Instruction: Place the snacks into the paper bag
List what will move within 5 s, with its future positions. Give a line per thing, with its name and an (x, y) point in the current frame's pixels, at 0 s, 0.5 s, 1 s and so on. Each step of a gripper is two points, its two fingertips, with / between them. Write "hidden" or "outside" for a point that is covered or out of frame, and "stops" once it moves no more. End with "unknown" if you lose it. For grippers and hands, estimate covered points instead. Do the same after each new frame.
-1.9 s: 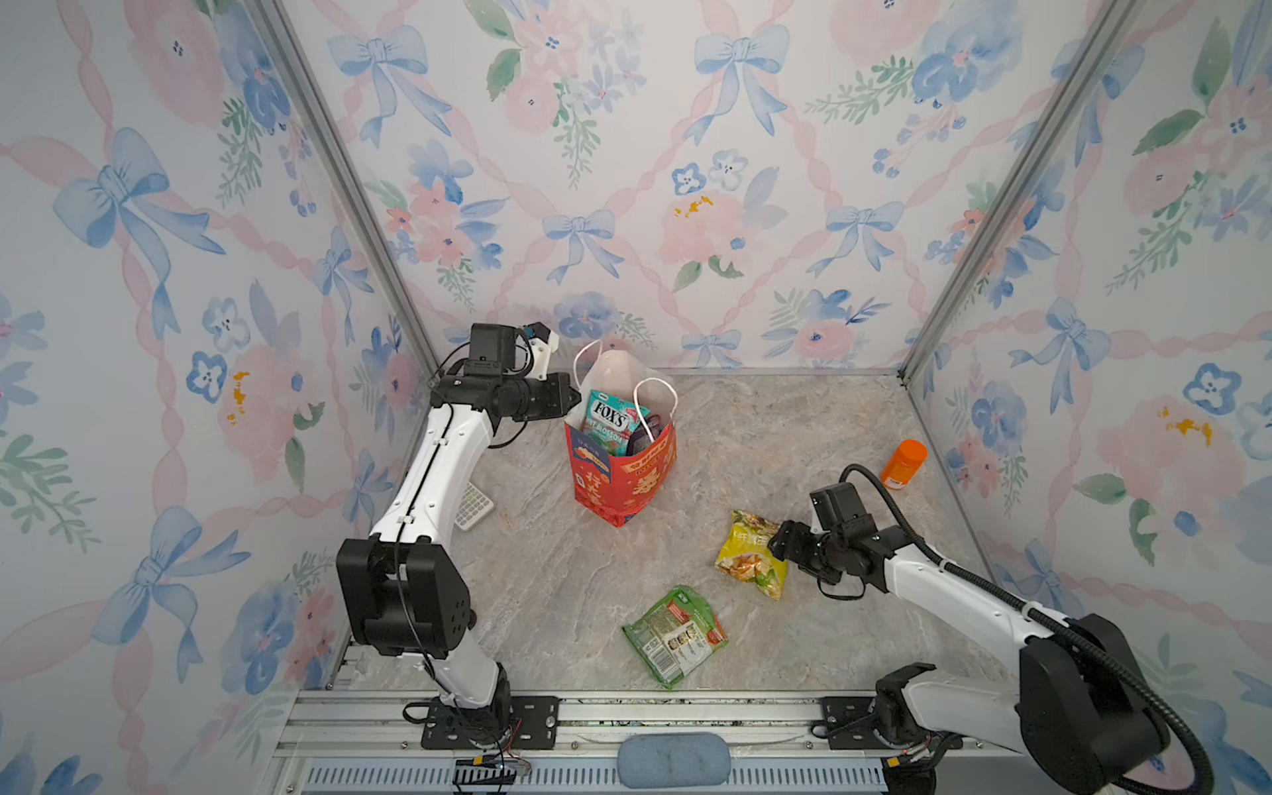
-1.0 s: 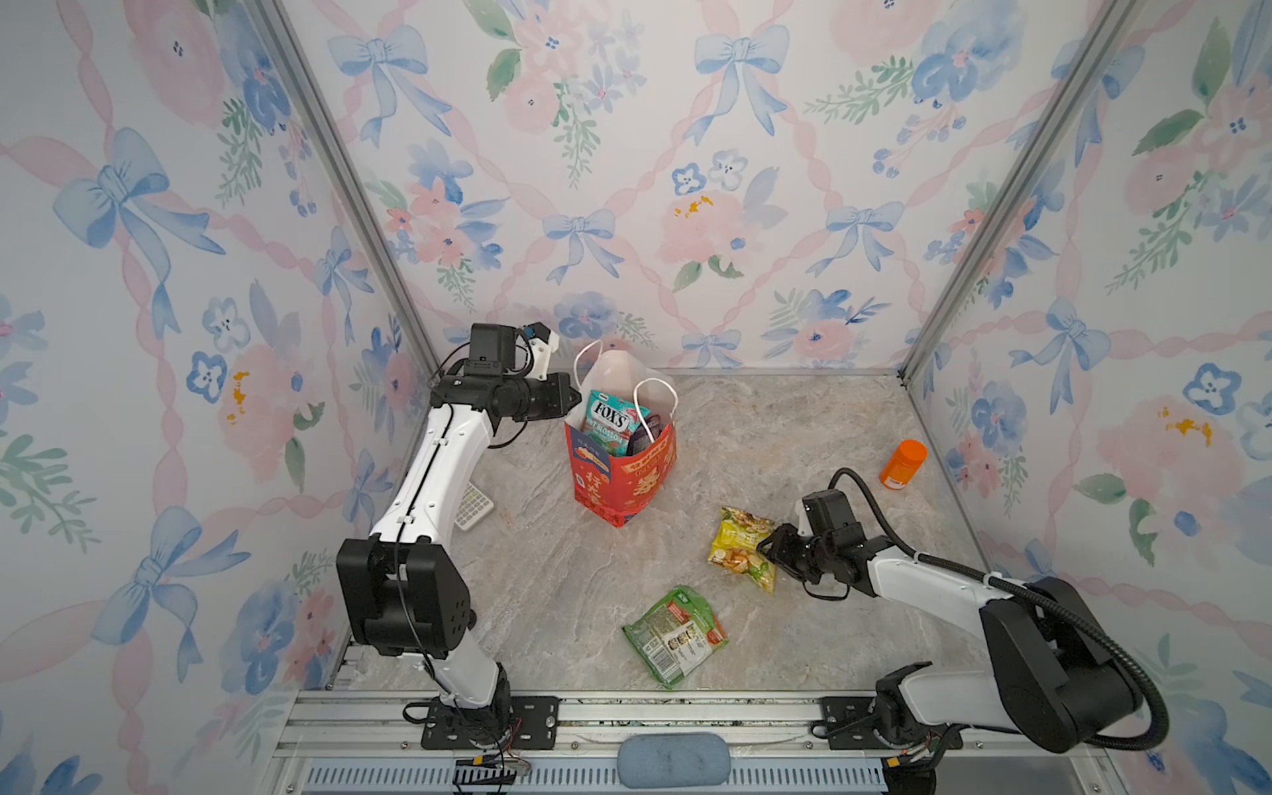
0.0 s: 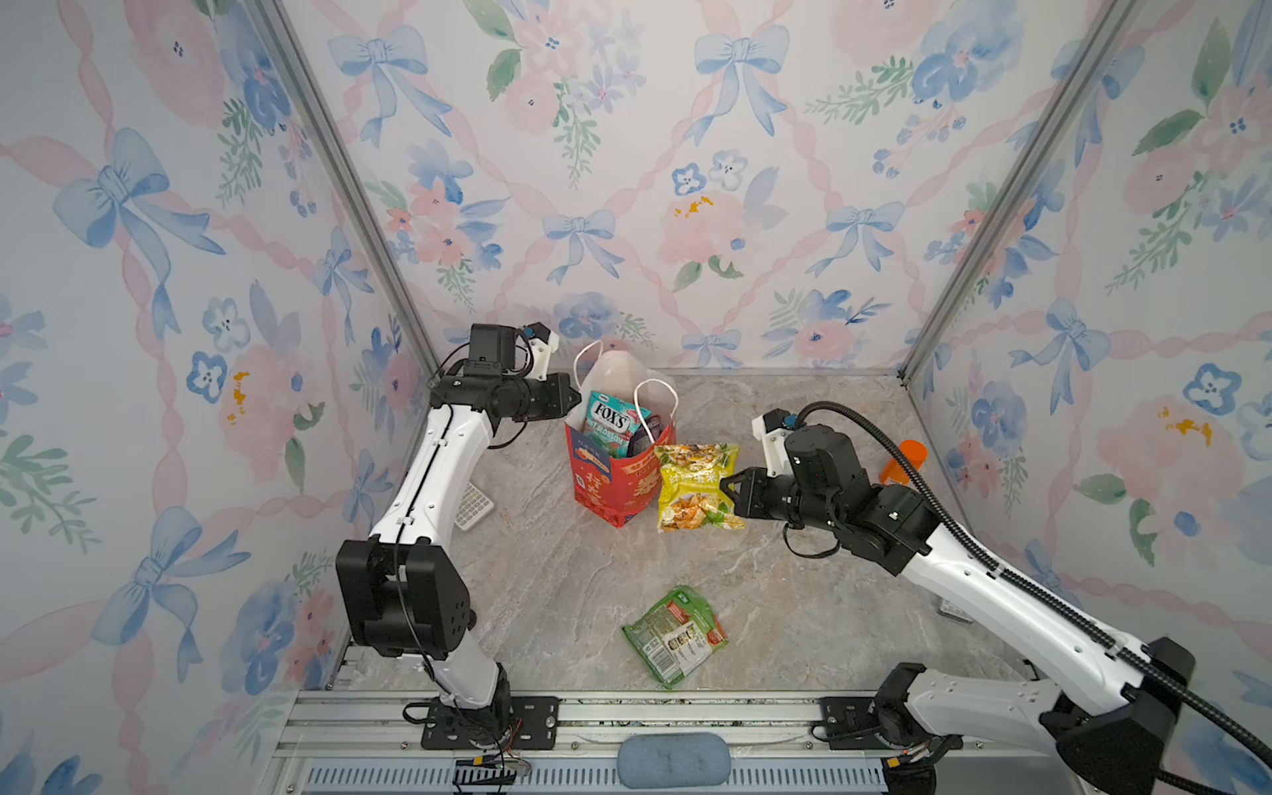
yellow snack packet: (698, 487) (635, 462) (593, 416) (609, 353) (635, 317) (634, 356) (632, 374) (623, 386) (625, 397) stops
robot's right gripper: (722, 485)/(723, 485) (658, 462)/(660, 462) (612, 411)/(613, 411) (637, 346)/(638, 346) (661, 310)/(662, 310) (656, 363)/(657, 363) (654, 371)/(655, 371) (644, 393)/(649, 395) (647, 364)/(671, 364) (615, 374)/(635, 366) (619, 403)/(638, 395)

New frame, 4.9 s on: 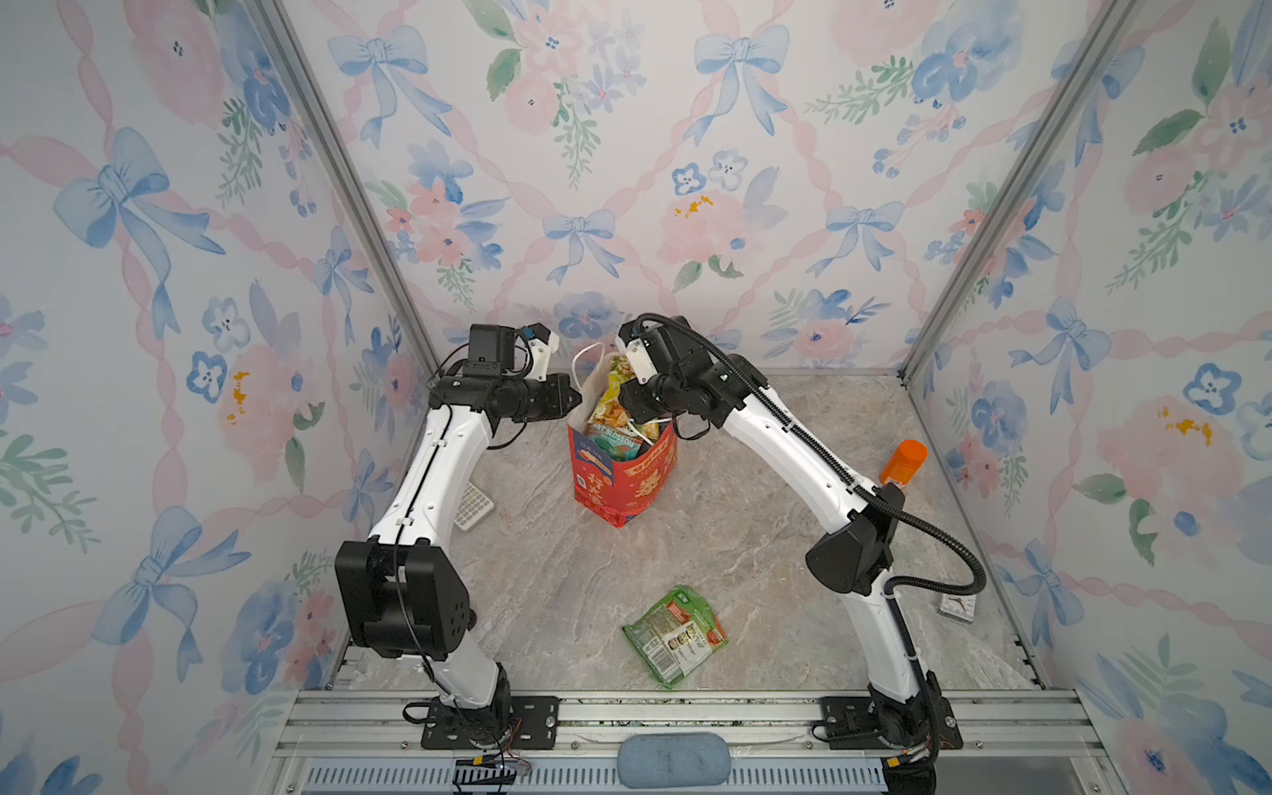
robot's right gripper: (619, 401)/(637, 392) (612, 411)/(630, 403) (620, 385)/(648, 371) (630, 384)/(657, 372) (617, 408)/(642, 395) (609, 396)/(640, 381) (660, 363)/(711, 342) (698, 540)/(746, 521) (686, 614)/(728, 598) (686, 626)/(718, 615) (689, 623)/(701, 619)

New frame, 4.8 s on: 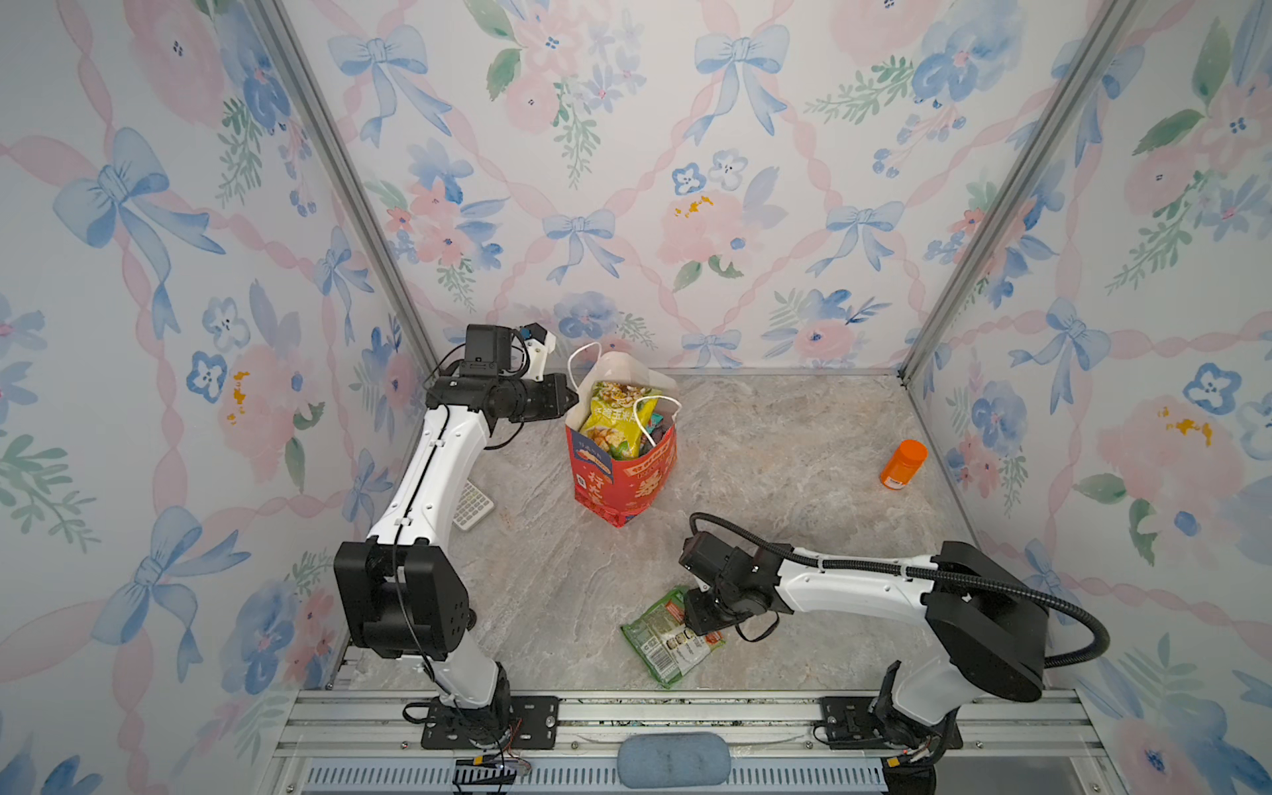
green snack packet: (672, 636) (666, 603) (663, 568) (716, 502) (739, 386) (690, 318) (633, 366) (628, 395) (647, 390) (632, 404) (627, 414)
robot's right gripper: (686, 625)/(706, 618) (693, 617)/(694, 616) (674, 559)/(675, 559) (730, 497)/(732, 496) (769, 382)/(770, 381) (719, 313)/(721, 312) (657, 359)/(658, 359) (653, 385)/(654, 384) (679, 379)/(680, 378) (664, 388)/(665, 387) (631, 399)/(649, 386)

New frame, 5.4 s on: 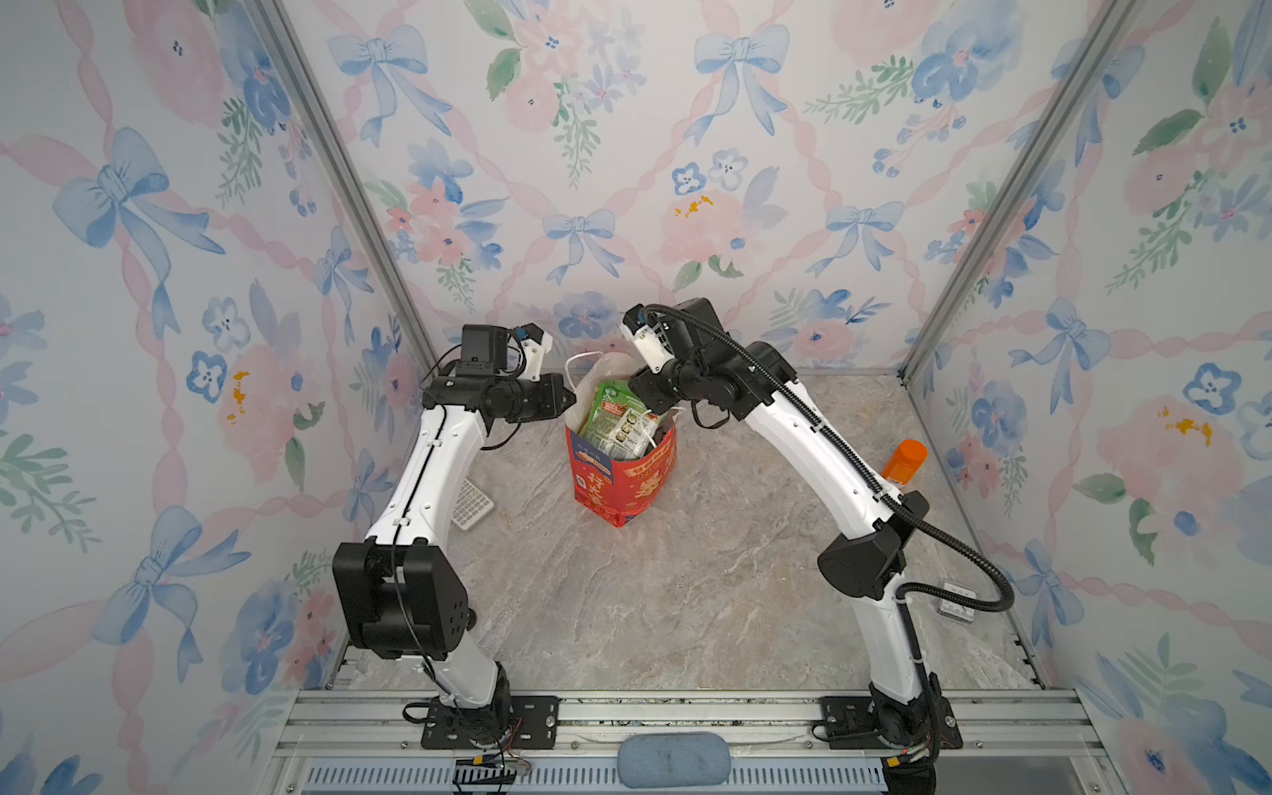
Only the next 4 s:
robot's left gripper: (576, 399)/(576, 399) (576, 399)/(576, 399) (575, 399)/(575, 399) (575, 399)/(575, 399) (575, 399)/(575, 399) (560, 400)/(588, 395) (525, 398)/(570, 395) (487, 485)/(533, 472) (475, 504)/(524, 494)
robot's right gripper: (630, 388)/(651, 372) (614, 395)/(627, 384) (619, 407)/(631, 398) (612, 409)/(630, 396) (600, 372)/(642, 343) (648, 368)/(694, 339) (747, 399)/(798, 385) (814, 485)/(867, 484) (817, 496)/(867, 497)

